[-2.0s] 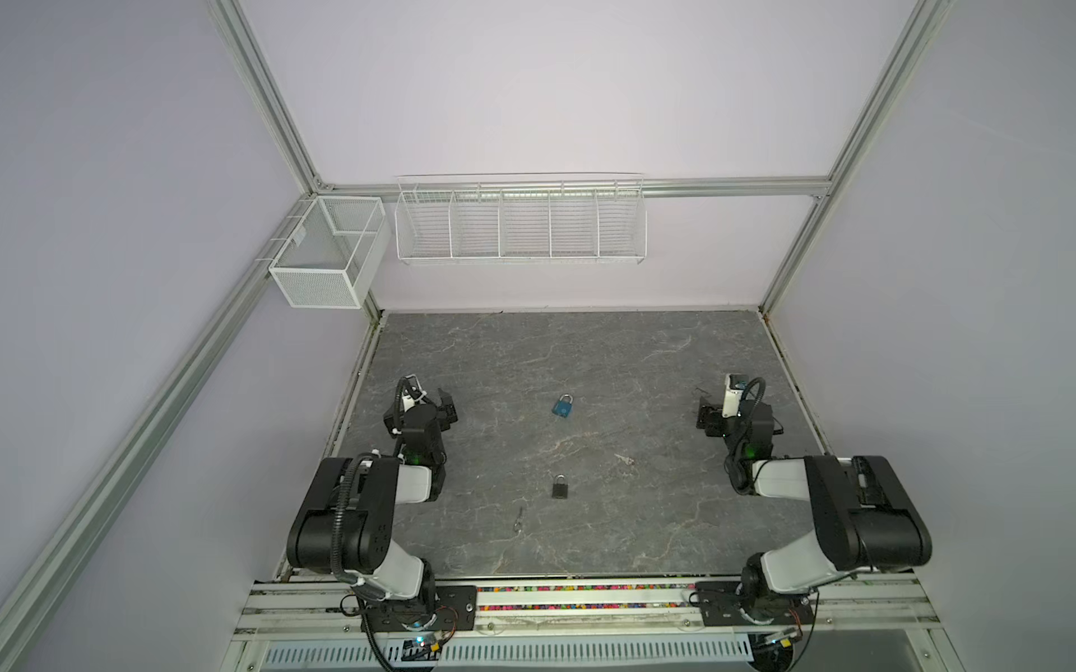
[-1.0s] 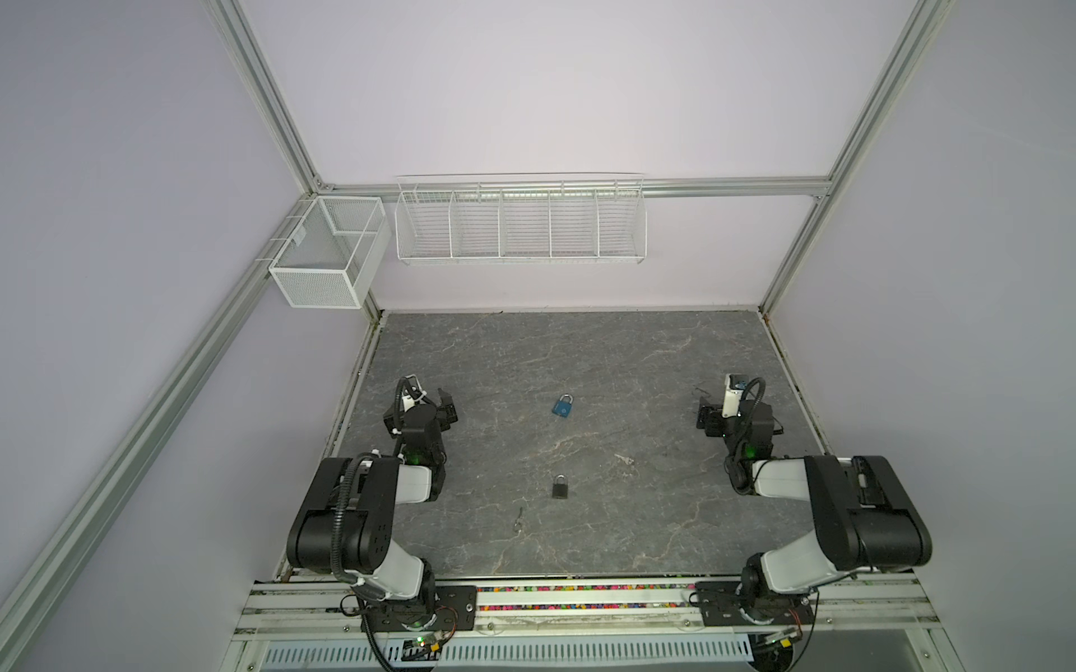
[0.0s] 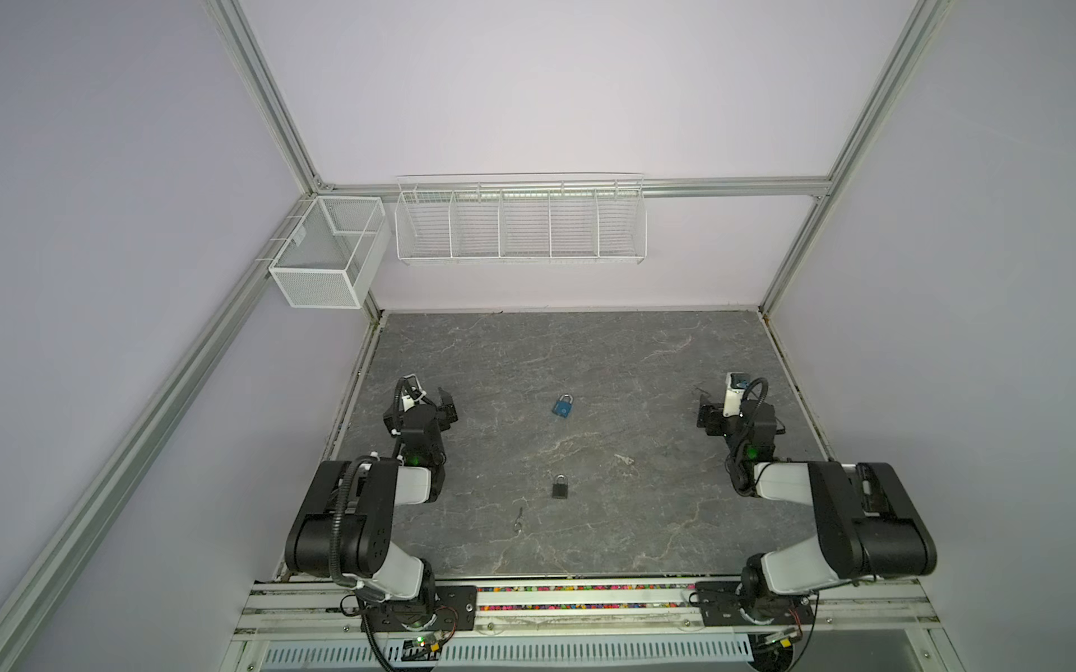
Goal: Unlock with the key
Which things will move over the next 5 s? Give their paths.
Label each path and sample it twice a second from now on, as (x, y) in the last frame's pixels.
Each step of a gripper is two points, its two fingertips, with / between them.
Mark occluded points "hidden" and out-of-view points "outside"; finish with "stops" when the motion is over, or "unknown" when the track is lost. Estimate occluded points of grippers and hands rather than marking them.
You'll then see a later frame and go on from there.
robot's left gripper: (397, 403)/(439, 391) (381, 393)/(425, 375) (392, 400)/(429, 375) (445, 413)/(479, 394) (494, 427)/(530, 418) (519, 434)/(557, 429) (526, 438)/(563, 434) stops
robot's right gripper: (702, 397)/(738, 398) (716, 379)/(754, 385) (714, 383)/(746, 399) (673, 407)/(706, 415) (638, 451)/(674, 451) (620, 468)/(656, 467) (624, 467)/(648, 467) (627, 459)/(641, 459) (627, 458)/(637, 457) stops

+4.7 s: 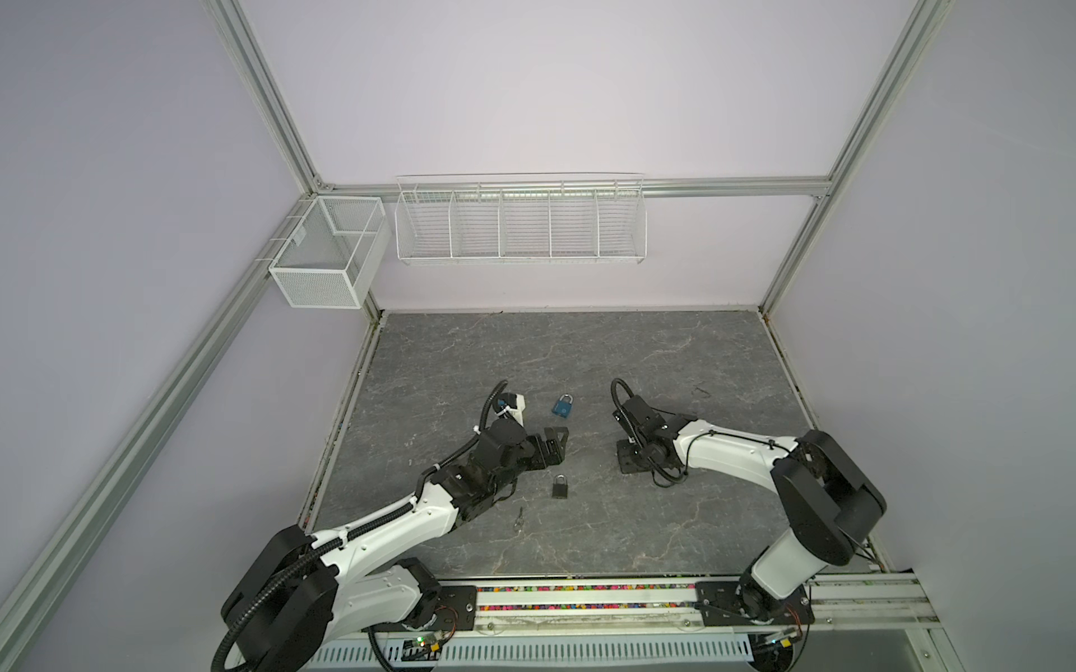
small silver key: hidden hidden (604, 428) (585, 422) (580, 422) (584, 416) (592, 403) (582, 388) (582, 385) (582, 381) (587, 395)
robot's left gripper: (529, 437)/(566, 432) (535, 433)/(566, 420) (547, 420)/(569, 406) (567, 419)/(581, 411) (581, 412)/(583, 411) (579, 408)/(580, 408) (570, 375)/(571, 375) (587, 364)/(588, 364) stops
robot's right gripper: (630, 460)/(633, 460) (623, 448)/(625, 448) (608, 428)/(609, 428) (587, 427)/(588, 427) (583, 429)/(585, 429) (582, 427)/(598, 426) (592, 409)/(612, 402) (580, 397)/(588, 391) (578, 392)/(580, 388) stops

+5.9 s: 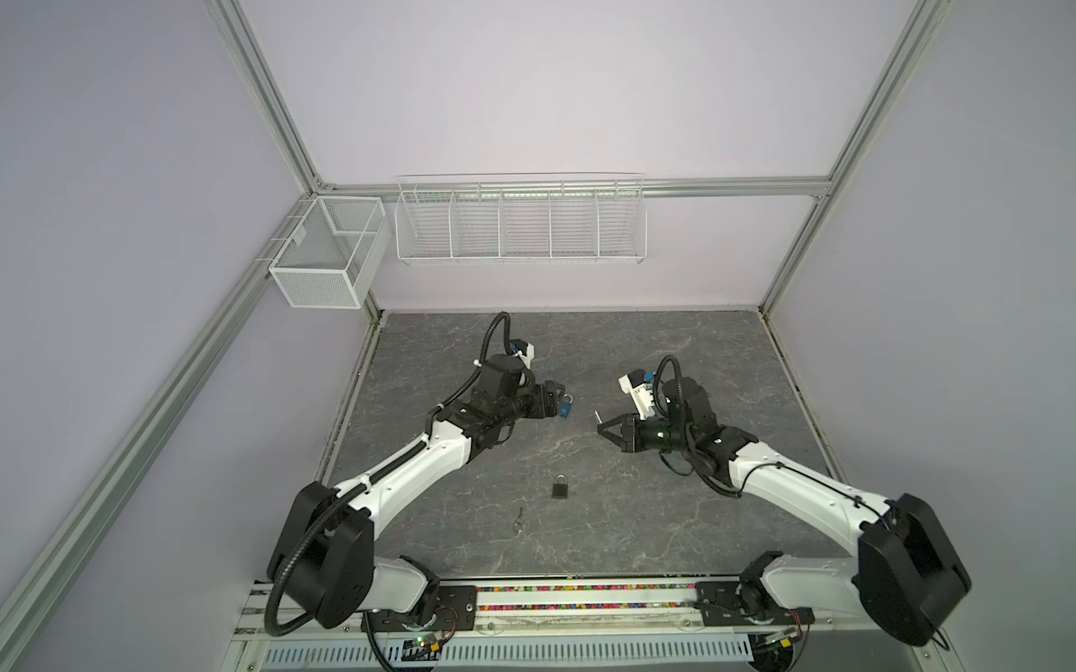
small silver key: (597, 418) (599, 433) (602, 432) (605, 430) (607, 428) (607, 428) (605, 430) (595, 434) (575, 430) (567, 420) (562, 418)
robot's left gripper: (531, 389)/(563, 390) (540, 392)/(570, 395) (554, 404)/(579, 409) (560, 409)/(579, 412) (560, 410)/(577, 411) (561, 409)/(575, 410) (557, 410)/(570, 411) (548, 393)/(563, 391) stops
robot's right gripper: (598, 430)/(599, 430) (598, 443)/(600, 443) (604, 441)/(605, 441) (606, 439)/(607, 440) (607, 438)/(608, 438) (607, 439)/(608, 439) (609, 439)/(610, 439) (599, 445)/(600, 445) (571, 443)/(572, 443) (565, 430)/(566, 431) (558, 428)/(559, 429)

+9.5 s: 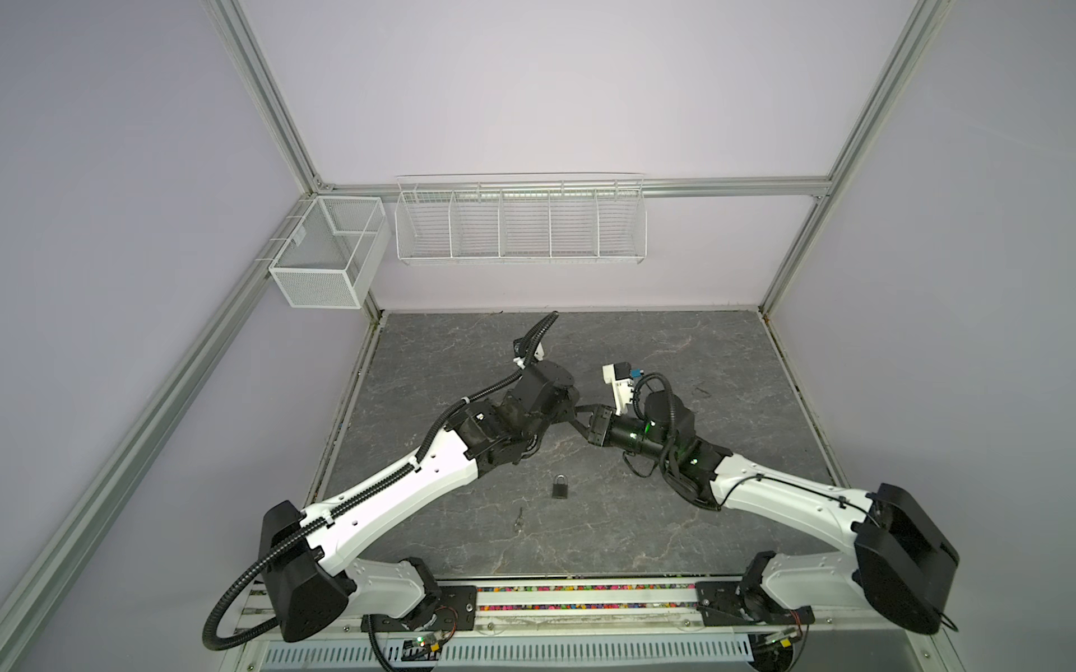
blue padlock: hidden hidden hidden hidden (560, 381) (559, 380) (558, 380) (557, 377) (557, 373) (557, 364) (560, 354)
robot's left gripper: (551, 390)/(567, 386) (553, 393)/(568, 389) (551, 392)/(567, 388) (555, 388)/(570, 384) (554, 386)/(569, 382) (553, 386)/(569, 382) (552, 385)/(567, 381) (552, 383)/(566, 377) (554, 380)/(567, 374) (557, 371)/(568, 365) (561, 363)/(572, 357)
robot's right gripper: (563, 411)/(564, 411) (563, 408)/(564, 408) (561, 408)/(563, 408) (565, 408)/(569, 409) (562, 402)/(566, 404) (561, 401)/(563, 402) (560, 400)/(561, 400) (558, 397)/(559, 397) (560, 393)/(560, 394) (562, 385)/(562, 385) (565, 377)/(565, 377)

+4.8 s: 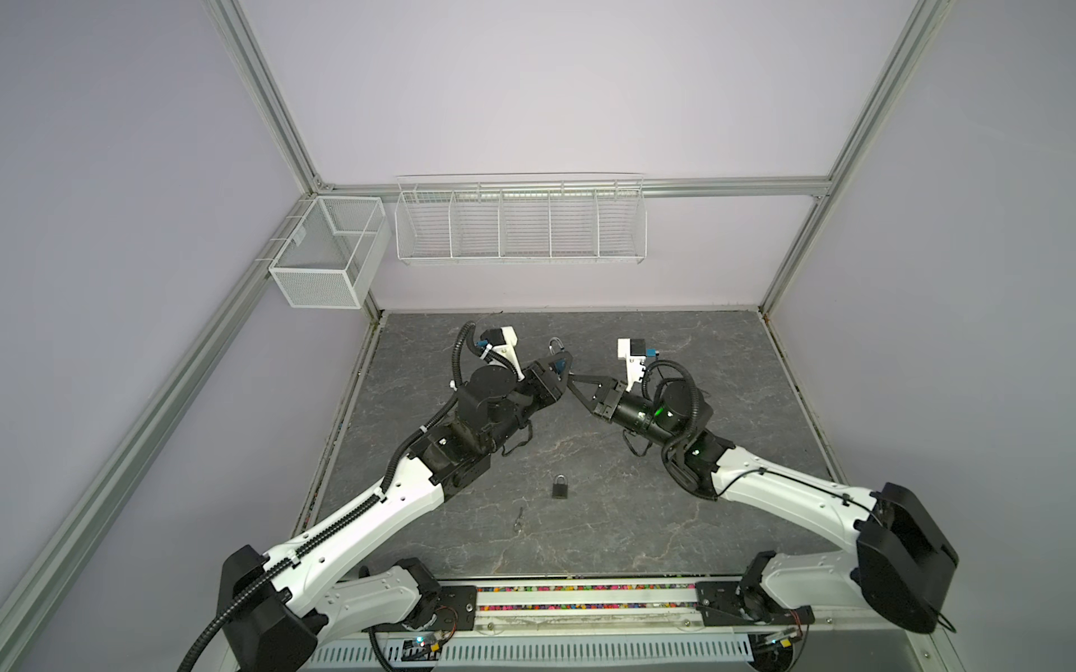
blue padlock: (558, 358) (562, 349) (564, 345) (563, 354) (558, 370) (548, 390) (538, 409) stops
robot's left gripper: (560, 365)/(570, 359) (564, 359)/(574, 354) (566, 353)/(575, 348) (563, 362)/(574, 358) (555, 374)/(568, 371) (539, 386)/(553, 384) (529, 416)/(544, 420) stops
robot's right gripper: (564, 379)/(564, 379) (566, 374)/(566, 374) (569, 369)/(569, 369) (567, 380)/(569, 380) (562, 394)/(568, 392) (566, 395)/(583, 388) (554, 384)/(584, 374) (544, 392)/(576, 379) stops

